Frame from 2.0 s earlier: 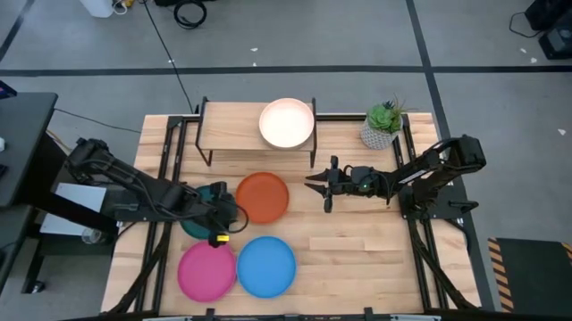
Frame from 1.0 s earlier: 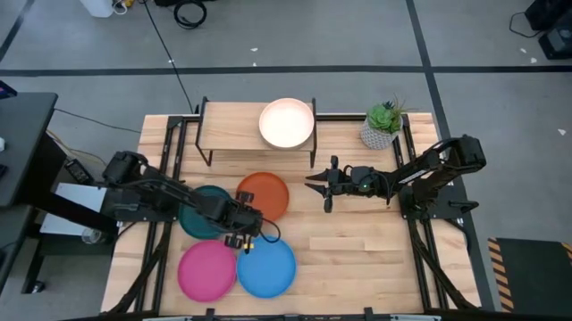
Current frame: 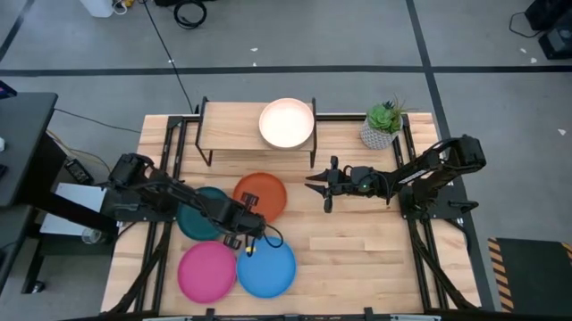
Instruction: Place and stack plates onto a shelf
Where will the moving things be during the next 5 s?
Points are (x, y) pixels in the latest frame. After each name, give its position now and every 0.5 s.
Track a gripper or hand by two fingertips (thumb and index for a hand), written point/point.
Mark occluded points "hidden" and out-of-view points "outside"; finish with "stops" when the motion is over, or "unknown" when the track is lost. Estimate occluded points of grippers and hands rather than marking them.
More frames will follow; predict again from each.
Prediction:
orange plate: (259, 198) (263, 186) (237, 144) (226, 125) (229, 125) stops
robot's left gripper: (250, 222)/(250, 222) (250, 215)/(250, 215) (232, 176)/(232, 176) (229, 151)/(229, 152) (230, 152)/(230, 152) (227, 146)/(228, 148) (226, 139)/(227, 145) (232, 180)/(234, 188) (230, 217)/(234, 223) (227, 219)/(231, 226) (229, 225)/(231, 228)

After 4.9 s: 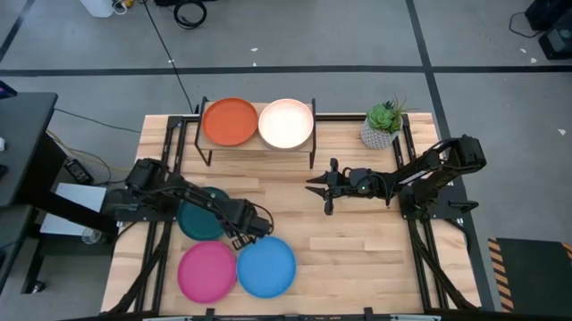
dark teal plate: (205, 213) (223, 206) (231, 168) (233, 127) (228, 117) stops
robot's left gripper: (227, 222)/(230, 228) (232, 229)/(232, 229) (245, 210)/(245, 210) (238, 155)/(238, 155) (230, 139)/(230, 139) (234, 141)/(234, 143) (233, 135)/(235, 142) (247, 198)/(247, 206) (252, 226)/(254, 232) (257, 234)/(259, 240) (258, 236)/(259, 239)

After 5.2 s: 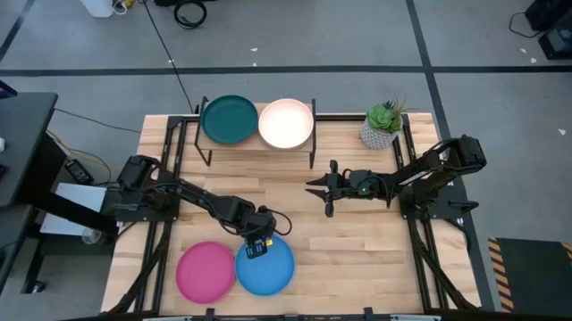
blue plate: (265, 265) (254, 202) (243, 139) (236, 115) (233, 117) stops
magenta plate: (206, 272) (205, 272) (205, 272) (205, 272) (205, 272) (205, 272) (205, 272) (205, 272) (204, 273) (207, 277) (231, 227)
robot's left gripper: (258, 237)/(258, 237) (248, 184)/(248, 184) (223, 110)/(223, 110) (211, 99)/(211, 99) (206, 98)/(210, 101) (237, 136)/(236, 145) (233, 218)/(232, 226) (230, 244)/(227, 252) (225, 249)/(221, 256) (223, 251)/(222, 251) (233, 197)/(233, 198)

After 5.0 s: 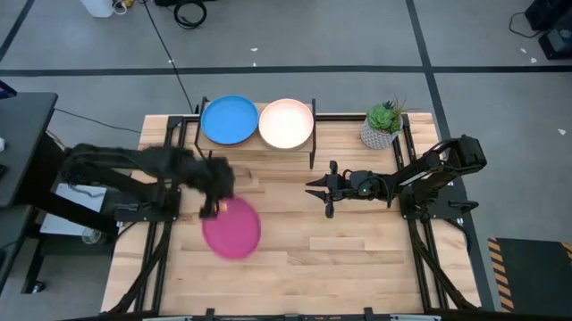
magenta plate: (231, 227) (233, 153) (232, 112) (229, 120) (228, 124) stops
robot's left gripper: (233, 197)/(233, 198) (213, 104)/(213, 104) (207, 103)/(207, 103) (208, 108)/(211, 109) (221, 101)/(224, 108) (225, 147)/(223, 156) (219, 156)/(219, 164) (217, 154)/(219, 162) (214, 171)/(214, 176) (216, 180)/(215, 183) (216, 180)/(215, 183)
robot's right gripper: (305, 190)/(306, 185) (305, 190)/(306, 185) (305, 190)/(306, 185) (305, 190)/(306, 185) (305, 190)/(306, 185) (322, 189)/(323, 184) (335, 177)/(335, 174) (343, 158)/(343, 158) (358, 155)/(359, 154) stops

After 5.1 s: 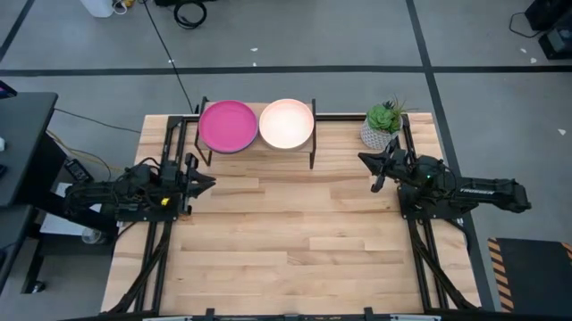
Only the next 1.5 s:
human hand: outside (2, 276)/(11, 273) (5, 256)/(17, 261) (2, 265)/(13, 261)
robot's left gripper: (216, 180)/(215, 183) (224, 190)/(224, 193) stops

